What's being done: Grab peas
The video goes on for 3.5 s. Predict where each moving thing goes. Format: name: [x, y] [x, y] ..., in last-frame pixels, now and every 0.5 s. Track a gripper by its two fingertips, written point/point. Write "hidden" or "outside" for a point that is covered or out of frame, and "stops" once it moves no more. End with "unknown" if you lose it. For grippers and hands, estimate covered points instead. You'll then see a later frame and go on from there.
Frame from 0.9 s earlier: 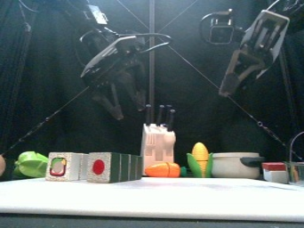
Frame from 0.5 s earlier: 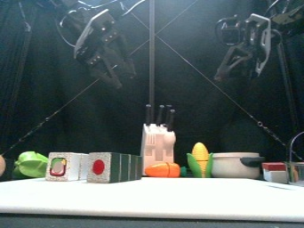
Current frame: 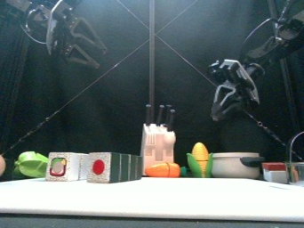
left gripper: [98, 67]/[105, 52] [92, 75]/[96, 59] [89, 80]/[91, 64] [86, 85]/[89, 68] [86, 86]/[88, 69] [86, 86]/[87, 69] stops
right gripper: [213, 119]/[217, 120] [209, 129]/[219, 135] [214, 140]/[226, 146] [217, 151]/[232, 154] [214, 157]/[230, 160] [220, 166]/[233, 168] [219, 160]/[231, 162] [219, 154]/[230, 155]

